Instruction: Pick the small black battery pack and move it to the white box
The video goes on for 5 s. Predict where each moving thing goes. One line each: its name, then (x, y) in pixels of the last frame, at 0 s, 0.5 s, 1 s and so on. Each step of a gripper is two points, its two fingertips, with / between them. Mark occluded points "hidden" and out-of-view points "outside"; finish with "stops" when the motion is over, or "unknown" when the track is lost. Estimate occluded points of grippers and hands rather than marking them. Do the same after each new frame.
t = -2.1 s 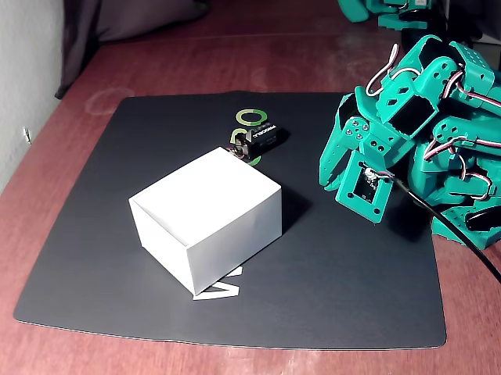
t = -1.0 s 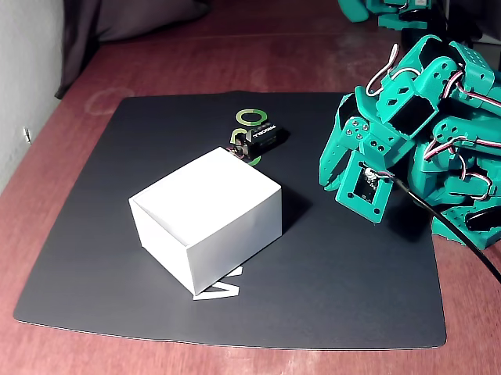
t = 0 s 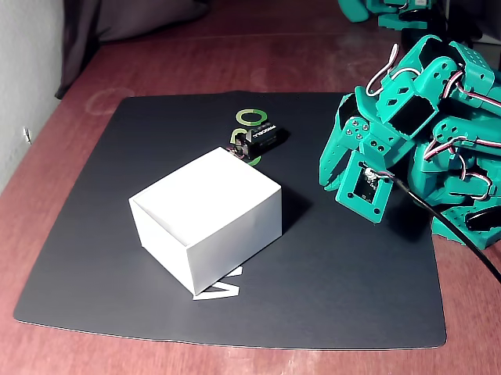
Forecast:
gripper: (323, 187)/(323, 187) (323, 187)/(323, 187) (323, 187)/(323, 187) (323, 187)/(323, 187) (323, 180)/(322, 180) (294, 106)/(294, 106) (276, 43)/(276, 43) (247, 21)/(246, 21) (267, 60)/(267, 60) (243, 57)/(243, 57) (243, 71)/(243, 71)

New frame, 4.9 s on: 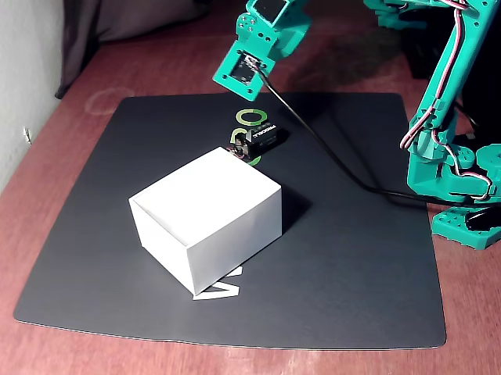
gripper: (244, 70)/(244, 70) (248, 92)/(247, 92) (250, 102)/(250, 102) (253, 118)/(235, 98) (271, 133)/(252, 116) (261, 138)/(243, 120) (259, 141)/(242, 123) (271, 154)/(253, 137) (272, 154)/(255, 138) (274, 154)/(263, 145) (282, 153)/(272, 145)

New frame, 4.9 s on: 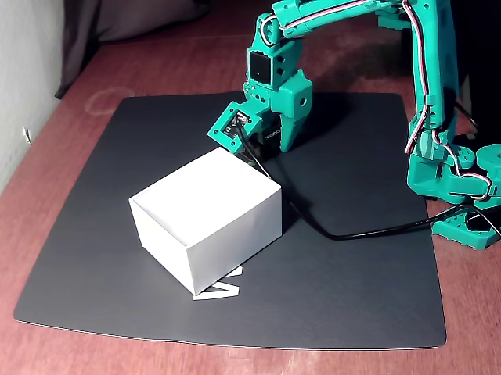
small black battery pack: (265, 142) (265, 142) (265, 142) (254, 129) (243, 116) (211, 84) (162, 63) (139, 81) (180, 144) (209, 179) (217, 192)
gripper: (282, 153)/(272, 145) (282, 153)/(272, 145) (281, 152)/(272, 145) (278, 148)/(269, 141) (254, 125)/(245, 116) (217, 94)/(206, 84) (168, 63)/(154, 52) (139, 83)/(122, 74) (177, 141)/(159, 138) (213, 178)/(196, 178) (222, 191)/(206, 191)

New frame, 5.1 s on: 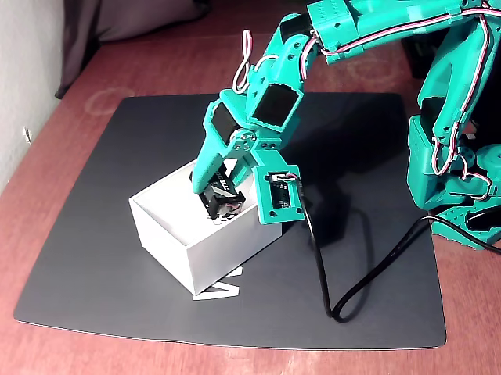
small black battery pack: (218, 194) (218, 194) (205, 211) (192, 228) stops
gripper: (221, 192)/(205, 192) (221, 192)/(204, 192) (220, 191)/(202, 192) (216, 186)/(198, 184) (233, 134)/(215, 123) (293, 127)/(276, 114) (312, 162)/(297, 150) (321, 171)/(306, 160) (324, 179)/(323, 179) (322, 187)/(322, 187) (324, 194)/(324, 194)

